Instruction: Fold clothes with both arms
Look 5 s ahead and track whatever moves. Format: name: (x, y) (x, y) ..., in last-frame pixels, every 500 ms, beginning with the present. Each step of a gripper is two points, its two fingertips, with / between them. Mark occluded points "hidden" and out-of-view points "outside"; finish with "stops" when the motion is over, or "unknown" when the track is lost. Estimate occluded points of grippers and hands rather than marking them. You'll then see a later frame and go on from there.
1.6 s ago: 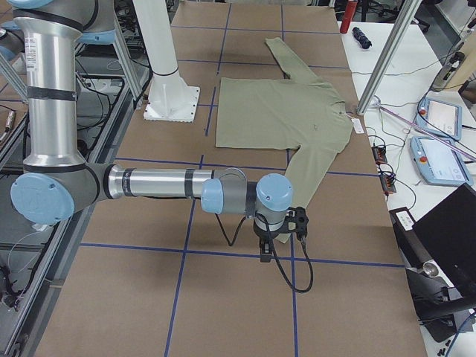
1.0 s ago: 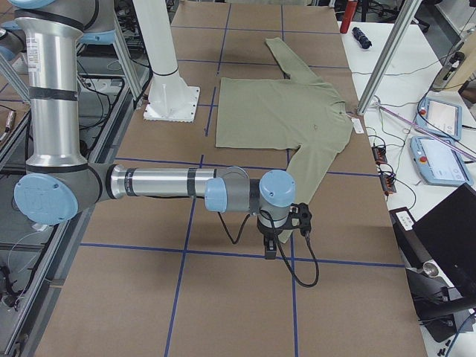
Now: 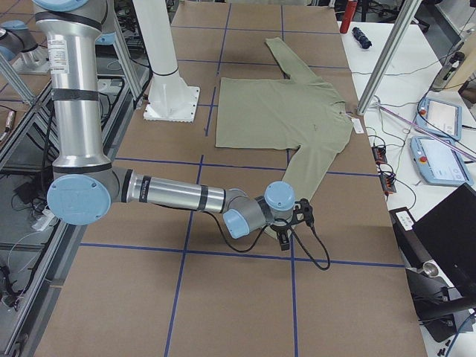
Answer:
olive green long-sleeve shirt: (289, 119) (289, 119) (289, 119) (289, 119) (289, 119) (289, 119) (289, 118) (288, 115) (287, 112) (285, 110) (284, 109)
robot's right gripper: (277, 221)/(283, 244) (274, 223)/(279, 244) (273, 221)/(278, 241) (272, 222)/(277, 242) (272, 225)/(276, 241) (275, 229)/(275, 230) (289, 203)/(289, 204) (316, 148)/(316, 149) (314, 94)/(314, 95) (297, 80)/(297, 80) (288, 75)/(288, 75)

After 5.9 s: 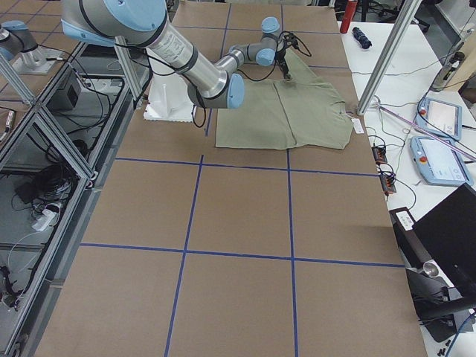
robot's left gripper: outside/(279, 0) (281, 1)/(279, 7) (272, 22)/(274, 27) (270, 30)/(274, 36) (272, 35)/(275, 41) (271, 35)/(274, 42) (271, 35)/(274, 42) (271, 37)/(274, 42) (273, 39)/(274, 41) stops
robot's right gripper: (281, 63)/(286, 73) (285, 65)/(288, 76) (295, 94)/(299, 106) (298, 126)/(305, 141) (297, 135)/(303, 151) stops

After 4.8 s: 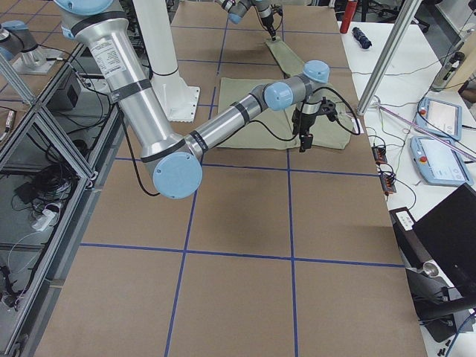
robot's left gripper: (274, 41)/(274, 41) (276, 43)/(276, 43) (288, 51)/(288, 51) (300, 61)/(300, 61) (301, 86)/(301, 86) (291, 111)/(291, 111) (275, 127)/(278, 127) (270, 118)/(278, 120) (266, 92)/(272, 96) (260, 65)/(261, 71) (253, 51)/(253, 56)
robot's right gripper: (295, 135)/(301, 151) (293, 138)/(300, 154) (292, 144)/(298, 161) (289, 160)/(294, 178) (285, 171)/(290, 191) (285, 173)/(289, 192) (285, 172)/(290, 191) (287, 165)/(292, 184) (283, 149)/(284, 167) (259, 134)/(258, 151) (233, 131)/(230, 146)

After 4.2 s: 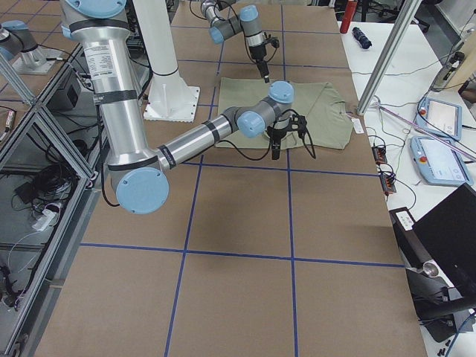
robot's left gripper: (263, 78)/(267, 83) (256, 55)/(256, 61) (253, 50)/(253, 55) (253, 50)/(253, 56) (253, 50)/(253, 56) (253, 50)/(253, 56) (253, 50)/(253, 56) (253, 50)/(253, 56) (246, 61)/(247, 68) (227, 74)/(229, 82) (225, 75)/(227, 83)
robot's right gripper: (274, 141)/(274, 159) (246, 131)/(243, 146) (226, 133)/(224, 148) (222, 137)/(220, 151) (221, 139)/(219, 152) (219, 143)/(218, 149) (218, 141)/(217, 147) (218, 142)/(218, 142) (221, 138)/(220, 139) (223, 137)/(223, 137) (224, 136)/(224, 137)

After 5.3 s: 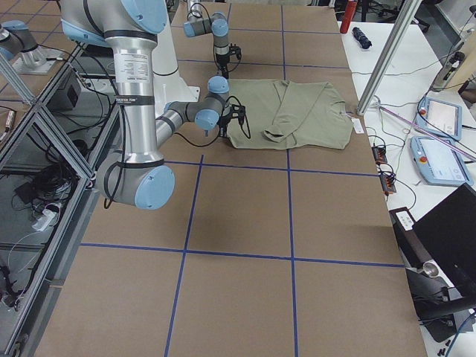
olive green long-sleeve shirt: (283, 114) (282, 113) (282, 113) (278, 111) (265, 108) (263, 108) (269, 108) (277, 108) (282, 109) stops
robot's left gripper: (224, 76)/(226, 83) (224, 79)/(225, 82) (224, 78)/(224, 79) (215, 66)/(216, 66) (199, 57)/(199, 57) (208, 55)/(208, 55) (234, 50)/(234, 50) (265, 51)/(265, 51) (288, 65)/(288, 65) (292, 71)/(292, 71) (294, 73)/(294, 73)
robot's right gripper: (225, 136)/(225, 137) (225, 137)/(225, 138) (225, 136)/(225, 137) (216, 130)/(216, 130) (196, 117)/(196, 118) (210, 117)/(210, 118) (247, 115)/(247, 115) (290, 112)/(289, 113) (311, 127)/(310, 128) (312, 135)/(312, 136) (313, 133)/(313, 134)

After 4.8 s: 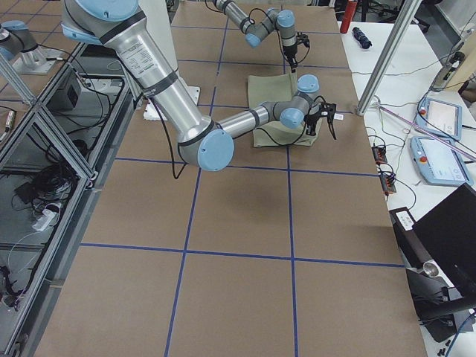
olive green long-sleeve shirt: (283, 111) (283, 111) (283, 112) (283, 112) (283, 112) (283, 112) (283, 112) (275, 115) (264, 121) (249, 127) (229, 134)
robot's left gripper: (293, 72)/(293, 72) (295, 74)/(295, 74) (296, 74)/(296, 74) (294, 66)/(298, 73) (291, 58)/(296, 66) (289, 56)/(294, 65) (289, 56)/(294, 65) (289, 56)/(293, 65) (289, 56)/(293, 65) (288, 56)/(293, 63) (280, 59)/(284, 67)
robot's right gripper: (313, 134)/(313, 134) (313, 133)/(313, 134) (314, 134)/(314, 135) (306, 125)/(304, 139) (274, 133)/(271, 149) (261, 137)/(258, 152) (261, 135)/(258, 149) (259, 139)/(259, 142) (238, 144)/(238, 144) (192, 141)/(192, 141) (173, 137)/(172, 142)

